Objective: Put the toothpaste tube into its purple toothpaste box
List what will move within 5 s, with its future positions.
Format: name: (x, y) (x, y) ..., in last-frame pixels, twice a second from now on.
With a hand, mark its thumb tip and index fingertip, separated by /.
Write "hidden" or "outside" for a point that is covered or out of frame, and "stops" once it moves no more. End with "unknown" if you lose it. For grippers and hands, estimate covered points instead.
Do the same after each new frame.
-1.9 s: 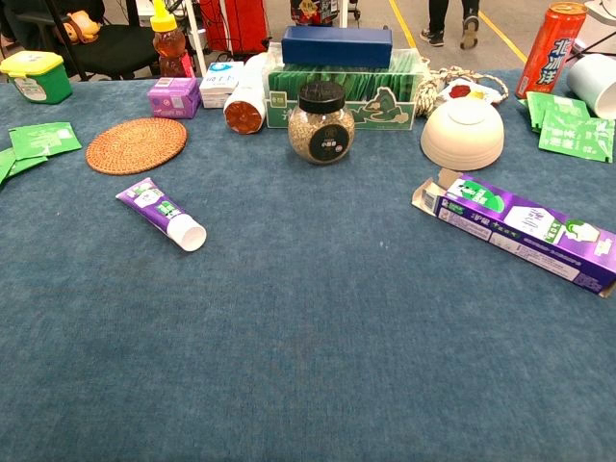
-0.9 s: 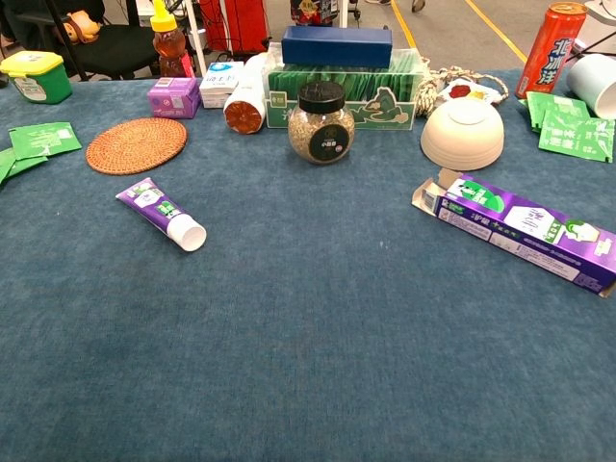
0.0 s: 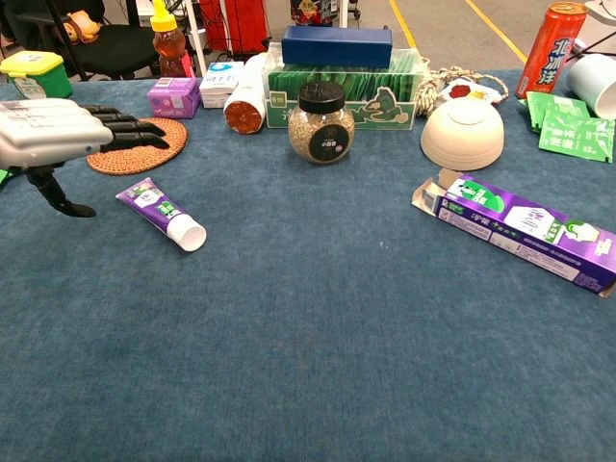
purple toothpaste tube with white cap: (164, 216) (164, 216) (168, 214) (167, 206) (158, 190) (140, 155) (120, 110) (99, 87) (79, 71) (72, 73) (70, 78)
purple toothpaste box: (525, 234) (525, 234) (525, 234) (525, 234) (525, 234) (525, 234) (525, 234) (525, 234) (525, 233) (527, 226) (523, 218)
left robot hand: (95, 214)/(169, 146) (129, 220)/(201, 164) (153, 222)/(192, 197) (152, 214)/(172, 193) (144, 197)/(158, 173) (127, 166)/(140, 139) (107, 122)/(120, 92) (89, 102)/(99, 70) (69, 87)/(78, 52) (61, 88)/(71, 54) (60, 93)/(69, 61)
right robot hand: outside outside outside outside outside outside outside (579, 260)/(538, 151) (548, 264)/(528, 167) (550, 255)/(533, 181) (547, 244)/(533, 189)

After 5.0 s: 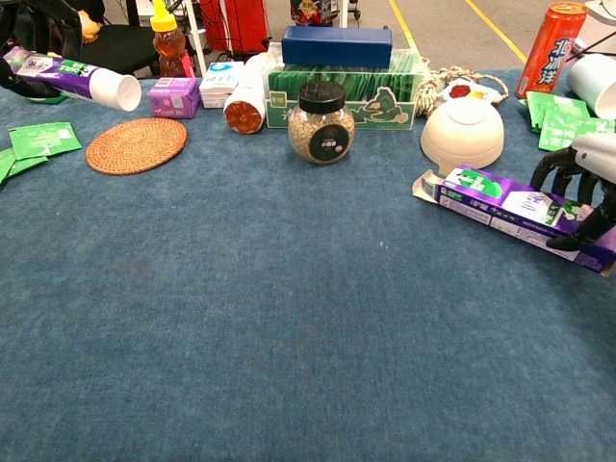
purple toothpaste tube with white cap: (70, 78) (73, 84) (132, 123) (183, 163) (214, 180) (223, 181) (230, 178) (240, 182) (248, 187) (248, 181) (254, 182)
purple toothpaste box: (523, 218) (500, 197) (452, 218) (430, 232) (420, 236) (421, 234) (417, 233) (412, 230) (406, 223) (403, 218) (398, 222)
left robot hand: (60, 93)/(69, 61) (62, 99)/(71, 65) (117, 136)/(132, 104) (168, 175)/(181, 145) (198, 193)/(210, 162) (210, 194)/(219, 163) (217, 190)/(225, 160) (229, 197)/(235, 166) (237, 202)/(241, 172) (235, 196)/(239, 166) (245, 198)/(249, 168)
right robot hand: (547, 244)/(533, 189) (534, 227)/(501, 168) (496, 248)/(450, 187) (474, 262)/(430, 200) (462, 267)/(420, 204) (461, 265)/(422, 202) (458, 264)/(419, 201) (452, 262)/(416, 198) (444, 257)/(412, 191) (441, 253)/(410, 185) (437, 258)/(408, 190)

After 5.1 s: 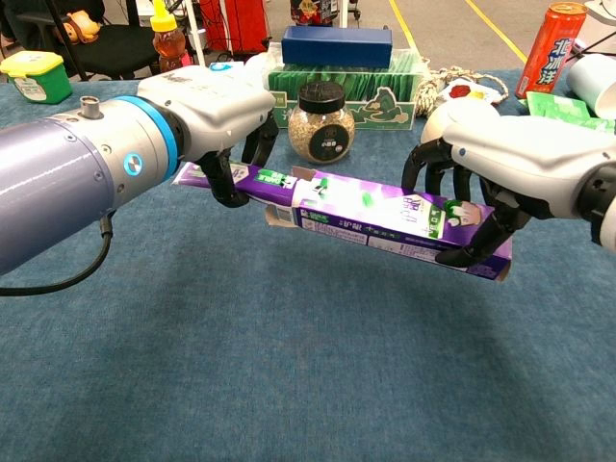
purple toothpaste tube with white cap: (256, 183) (269, 174) (285, 163) (295, 154) (313, 115) hidden hidden hidden hidden hidden hidden
purple toothpaste box: (397, 223) (389, 218) (376, 206) (379, 199) (392, 173) (406, 93) (413, 107) (422, 161) (426, 196) (425, 213) (423, 219)
left robot hand: (247, 199)/(252, 169) (258, 195)/(268, 163) (269, 187)/(283, 151) (276, 184)/(292, 125) (256, 116)/(269, 34) (43, 21)/(113, 27) (0, 63)/(26, 17) outside outside outside outside
right robot hand: (436, 259)/(407, 192) (424, 254)/(398, 185) (415, 241)/(389, 170) (417, 235)/(396, 167) (428, 212)/(412, 145) (446, 149)/(428, 77) (452, 160)/(435, 87) (463, 196)/(432, 134) (465, 223)/(422, 160) (480, 226)/(423, 135) (501, 215)/(439, 102)

